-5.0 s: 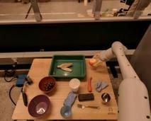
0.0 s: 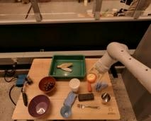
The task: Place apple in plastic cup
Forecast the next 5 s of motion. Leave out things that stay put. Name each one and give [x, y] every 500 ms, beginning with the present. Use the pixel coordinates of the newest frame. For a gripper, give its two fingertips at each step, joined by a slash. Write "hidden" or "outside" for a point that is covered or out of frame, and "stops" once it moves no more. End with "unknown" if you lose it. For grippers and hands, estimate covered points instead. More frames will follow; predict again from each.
red-yellow apple: [92, 78] [89, 82] [86, 86] [83, 90] [80, 94] [77, 98] [75, 101] [74, 103] [72, 103] [71, 104] [70, 105]
robot's right gripper: [93, 78]/[91, 76] [90, 81]/[87, 79] [86, 85]/[84, 83] [82, 90]/[80, 87] [80, 94]/[77, 92] [78, 97]/[75, 95] [76, 100]/[73, 98] [75, 102]/[72, 99] [72, 101]/[71, 100] [71, 102]/[70, 101] [70, 103]/[69, 102]

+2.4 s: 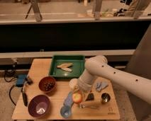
red-yellow apple: [77, 98] [75, 101] [74, 103] [73, 103] [71, 104] [70, 105] [68, 106] [67, 107] [66, 108] [65, 108] [66, 110]
robot's right gripper: [78, 97]/[75, 95] [76, 99]/[74, 97] [75, 101]/[73, 99] [73, 101]/[72, 100] [71, 101]/[70, 101] [70, 102]/[69, 102] [68, 104]/[67, 103] [67, 105]/[65, 104] [71, 110]/[60, 103] [74, 111]/[57, 100] [74, 111]/[57, 101]

